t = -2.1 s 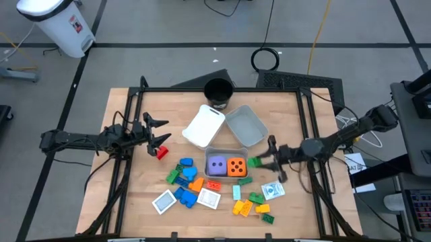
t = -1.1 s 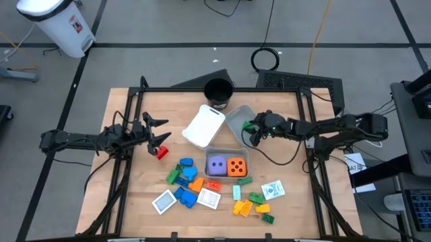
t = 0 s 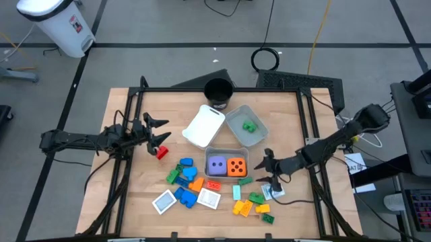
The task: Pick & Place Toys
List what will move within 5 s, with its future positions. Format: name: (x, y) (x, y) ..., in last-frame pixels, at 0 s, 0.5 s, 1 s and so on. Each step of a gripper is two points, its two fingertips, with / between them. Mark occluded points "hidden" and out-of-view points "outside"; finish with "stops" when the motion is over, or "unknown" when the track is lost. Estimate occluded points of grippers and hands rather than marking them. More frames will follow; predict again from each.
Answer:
flat green brick: (245, 181) (245, 181) (245, 181) (246, 181) (248, 182) (250, 175) (248, 146) (248, 126) (250, 129) (248, 131) (246, 138)
robot's right gripper: (256, 180)/(254, 170) (252, 185)/(251, 176) (250, 184)/(248, 176) (249, 182)/(249, 179) (252, 185)/(251, 182) (255, 182)/(254, 179) (248, 146)/(248, 143) (250, 131)/(252, 128) (252, 133)/(254, 131) (252, 132)/(255, 128) (247, 145)/(249, 137)

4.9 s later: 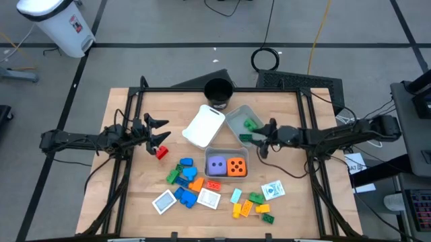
small dark green brick: (268, 218) (268, 218) (268, 218) (268, 218) (268, 218) (265, 215) (264, 212) (269, 220) (260, 212) (253, 187) (249, 150)
robot's right gripper: (248, 140)/(251, 132) (251, 171)/(249, 161) (263, 200)/(260, 188) (272, 222)/(268, 211) (273, 225)/(270, 214) (266, 221)/(265, 209) (263, 216)/(262, 207) (268, 224)/(267, 218) (262, 221)/(260, 215) (241, 195)/(241, 189) (238, 144)/(240, 140)

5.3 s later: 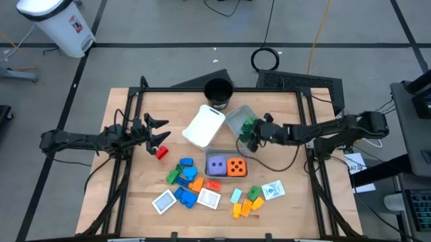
small dark green brick: (246, 128) (244, 126) (242, 123) stops
large green block: (254, 193) (254, 193) (254, 193) (253, 192) (251, 190) (250, 190) (249, 191) (250, 190) (253, 184) (257, 178) (258, 174)
robot's right gripper: (244, 131)/(247, 126) (242, 130)/(247, 121) (249, 176)/(246, 164) (258, 192)/(254, 182) (252, 180)/(250, 174) (253, 184)/(252, 181) (251, 188)/(249, 180) (249, 193)/(248, 190) (254, 186)/(254, 185) (259, 163)/(259, 163) (259, 174)/(258, 162)

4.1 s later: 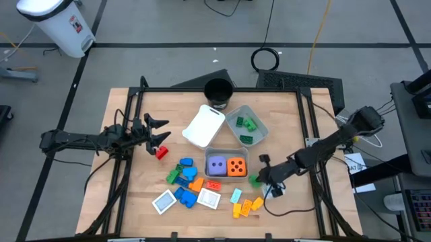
large green block: (255, 182) (257, 177) (259, 173) (260, 170) (258, 170) (258, 170) (256, 162) (252, 148) (248, 134) (252, 133) (255, 132)
robot's right gripper: (256, 181)/(256, 181) (259, 166)/(259, 164) (261, 174)/(259, 162) (262, 174)/(261, 163) (260, 173)/(259, 165) (259, 172)/(258, 166) (259, 172)/(258, 165) (256, 162)/(255, 154) (248, 136)/(251, 130) (248, 136)/(252, 128) (247, 145)/(250, 134)

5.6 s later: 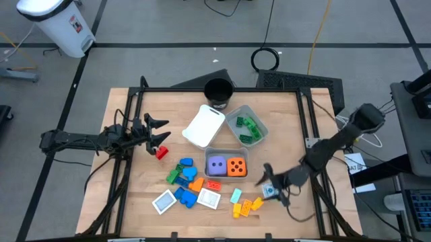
yellow rounded block: (257, 204) (257, 204) (258, 205) (258, 204) (245, 140) (242, 122) (238, 125) (242, 130) stops
flat yellow-orange brick: (246, 208) (246, 208) (246, 208) (246, 208) (246, 208) (246, 208) (246, 208) (246, 208) (246, 208) (246, 208) (254, 202)
robot's right gripper: (261, 200)/(255, 187) (260, 209)/(254, 198) (261, 209)/(258, 204) (259, 207)/(256, 201) (245, 143)/(246, 138) (241, 127)/(243, 123) (237, 127)/(240, 121) (242, 157)/(241, 146) (254, 207)/(248, 196) (252, 214)/(247, 205) (259, 208)/(256, 200)

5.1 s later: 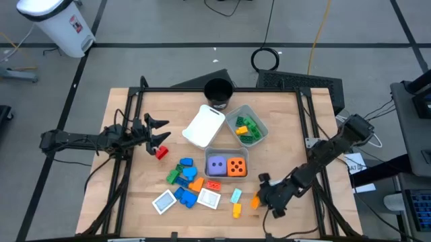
flat yellow-orange brick: (256, 201) (256, 196) (255, 194) (254, 196) (253, 196) (253, 197) (248, 172) (246, 125) (245, 127) (244, 133) (244, 133)
robot's right gripper: (261, 205)/(258, 197) (257, 201)/(253, 189) (258, 198)/(254, 187) (257, 198)/(254, 188) (254, 201)/(251, 192) (253, 201)/(251, 196) (247, 175)/(246, 169) (244, 128)/(247, 124) (243, 130)/(246, 126) (240, 140)/(244, 130) (244, 197)/(238, 184)

